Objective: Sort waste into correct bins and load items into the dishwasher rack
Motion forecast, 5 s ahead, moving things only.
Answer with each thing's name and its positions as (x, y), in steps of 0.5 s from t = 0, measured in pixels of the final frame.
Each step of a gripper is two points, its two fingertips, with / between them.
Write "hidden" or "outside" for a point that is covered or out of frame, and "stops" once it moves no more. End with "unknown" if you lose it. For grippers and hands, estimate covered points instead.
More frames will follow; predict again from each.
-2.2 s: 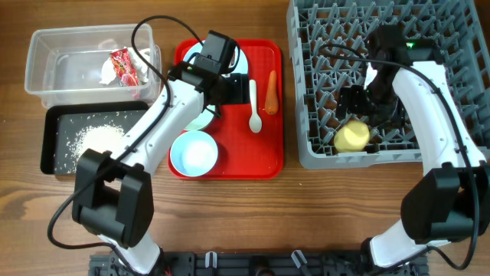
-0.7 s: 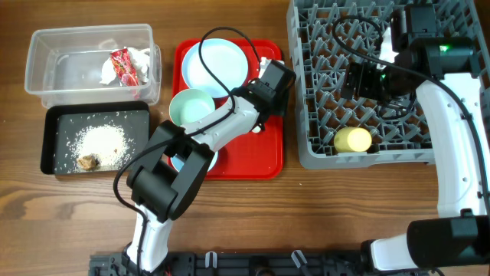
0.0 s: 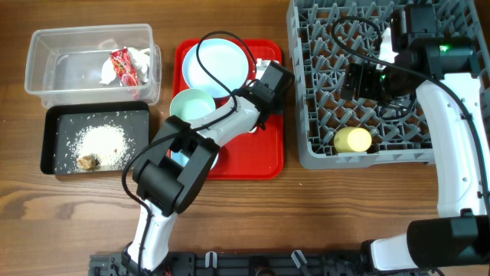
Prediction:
orange carrot: hidden hidden hidden (93, 123) (100, 134) (107, 144) stops
light green bowl: (192, 110) (192, 110) (192, 110) (192, 110) (192, 110) (192, 110) (192, 110) (192, 110) (192, 110) (192, 110) (197, 99)
robot's left gripper: (266, 95)/(273, 96) (261, 83)/(269, 83) (150, 91)/(160, 87) (88, 135)/(93, 125) (103, 147)/(106, 137) (95, 150)/(108, 123) (130, 76)/(165, 63) (206, 82)/(243, 81) (166, 92)/(203, 82) (99, 85)/(136, 69) (107, 95)/(140, 80)
robot's right gripper: (343, 92)/(383, 100) (343, 93)/(383, 101) (342, 92)/(383, 100) (342, 92)/(383, 100) (342, 94)/(383, 102) (342, 95)/(383, 103) (337, 89)/(377, 97) (333, 88)/(372, 97) (286, 70)/(323, 71) (216, 83)/(240, 81) (206, 112)/(222, 112)

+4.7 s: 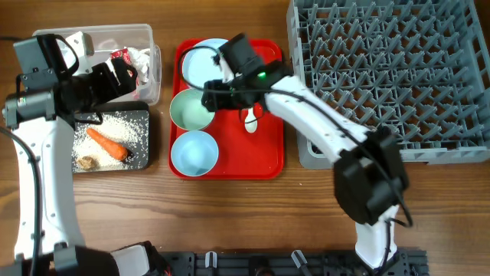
light green bowl: (192, 110) (201, 92) (209, 74) (217, 56) hidden hidden (335, 23) (336, 20) (333, 20) (329, 24) (325, 28)
robot's left gripper: (100, 87)/(136, 73) (107, 95)/(140, 80) stops
robot's right gripper: (203, 104)/(224, 102) (208, 114)/(221, 114) (214, 113)/(215, 113) (244, 53)/(244, 53) outside (360, 11)/(360, 11) (342, 19)/(343, 19) (350, 20)/(350, 20) (349, 21)/(349, 21) (351, 23)/(352, 23) (340, 30)/(350, 27)

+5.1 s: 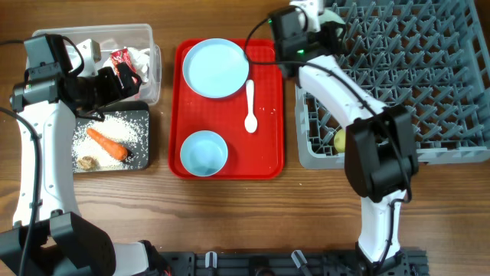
light green bowl: (325, 28) (317, 44) (315, 50) stops
light blue bowl: (204, 153) (204, 153) (204, 153) (205, 153) (208, 151) (292, 104) (365, 64) (347, 74) (345, 74) (345, 75) (340, 77)
robot's right gripper: (332, 31)/(344, 27) (291, 41)/(320, 28) (221, 131)/(241, 116) (222, 149)/(239, 146) (229, 149)/(229, 149) (297, 86)/(297, 86) (378, 62)/(378, 62) (359, 69)/(359, 69) (356, 66)/(357, 66) (361, 66)/(361, 66) (322, 81)/(332, 69)

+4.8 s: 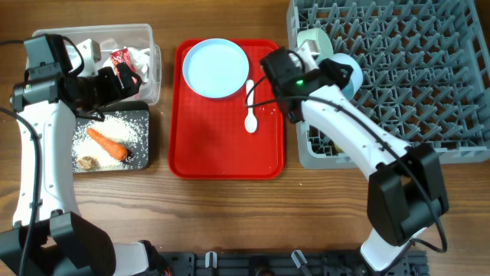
light blue bowl: (341, 76) (338, 77) (338, 77) (334, 84) (326, 100) (325, 111) stops
light blue plate: (216, 68) (216, 68) (216, 68) (216, 68) (216, 68) (216, 68) (216, 68) (213, 81) (209, 94) (210, 84) hidden
robot's right gripper: (342, 75)/(349, 68) (309, 83)/(321, 69) (349, 38)/(389, 36) (365, 47)/(388, 50) (354, 65)/(370, 68) (268, 55)/(294, 49) (232, 78)/(249, 79) (233, 89)/(246, 91) (238, 93)/(239, 94) (285, 26)/(286, 25) (418, 6)/(419, 6)

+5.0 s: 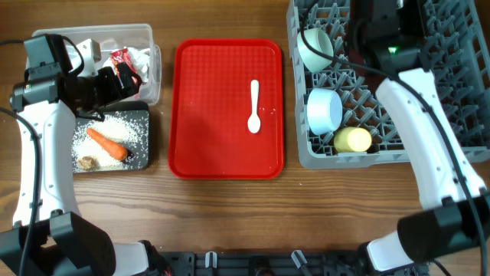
white plastic spoon: (254, 107) (254, 107) (254, 107) (254, 107) (254, 107) (254, 107) (253, 107) (251, 106) (247, 105) (243, 106) (238, 106)
robot's right gripper: (418, 6)/(419, 6) (389, 20)/(389, 20) (359, 26)/(396, 9) (241, 86)/(278, 72) (233, 97)/(263, 96) (244, 107)/(260, 110) (250, 105)/(263, 108) (251, 104)/(252, 105) (245, 103)/(246, 103) (239, 105)/(241, 106) (236, 111)/(237, 111)

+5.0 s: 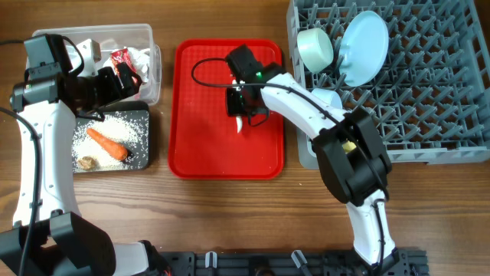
white plastic spoon: (238, 106) (344, 96) (408, 90) hidden (373, 98) stops
robot's left gripper: (107, 95)/(140, 80) (107, 94)/(140, 80) (107, 95)/(140, 80) (107, 95)/(140, 80) (107, 95)/(140, 80) (107, 95)/(140, 80) (107, 94)/(140, 80) (108, 94)/(141, 80) (108, 94)/(141, 80) (108, 94)/(141, 80) (129, 83)/(173, 90)
robot's right gripper: (236, 111)/(237, 111) (306, 61)/(308, 60) (409, 78)/(410, 79) (377, 87)/(378, 88) (368, 85)/(380, 97) (360, 106)/(411, 99) (370, 92)/(425, 86) (350, 140)/(391, 138) (347, 140)/(387, 138) stops

